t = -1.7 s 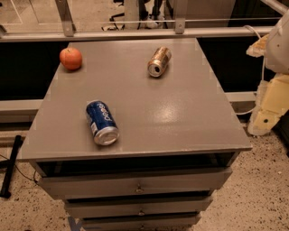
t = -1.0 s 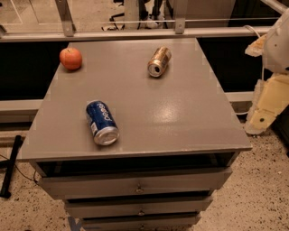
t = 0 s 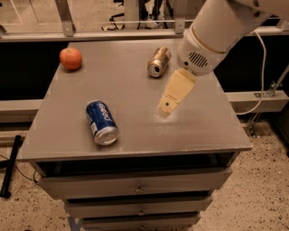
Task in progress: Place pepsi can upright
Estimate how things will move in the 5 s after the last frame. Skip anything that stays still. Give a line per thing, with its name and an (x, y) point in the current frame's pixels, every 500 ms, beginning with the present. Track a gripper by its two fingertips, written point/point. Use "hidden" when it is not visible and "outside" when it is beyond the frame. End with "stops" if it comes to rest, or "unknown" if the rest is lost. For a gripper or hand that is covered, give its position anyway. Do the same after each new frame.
robot gripper: (162, 114)/(184, 51) (160, 112)/(184, 49) (142, 107)/(173, 53) (114, 101)/(157, 60) (87, 94)/(141, 67) (72, 106)/(135, 81) (64, 116)/(130, 88) (59, 124)/(126, 94) (59, 129)/(126, 99) (67, 131)/(127, 104) (83, 126)/(124, 107)

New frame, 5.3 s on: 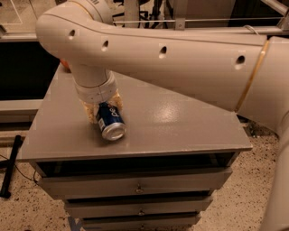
blue pepsi can: (109, 119) (113, 102) (120, 85) (122, 87) (121, 81) (119, 81) (120, 81) (124, 83) (127, 88) (129, 93) (130, 93)
robot gripper: (94, 121)/(121, 109) (97, 104)/(124, 91) (102, 85)/(129, 72) (103, 85)/(125, 70) (102, 78)/(121, 64) (100, 78)/(117, 64) (102, 77)/(116, 63) (108, 81)/(120, 64) (112, 88)/(123, 70) (115, 92)/(126, 75) (116, 92)/(127, 76)

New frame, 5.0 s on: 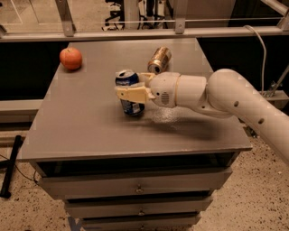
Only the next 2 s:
robot gripper: (116, 92)/(127, 76) (117, 100)/(139, 74) (120, 109)/(147, 72) (132, 98)/(159, 58) (155, 75)/(185, 31)

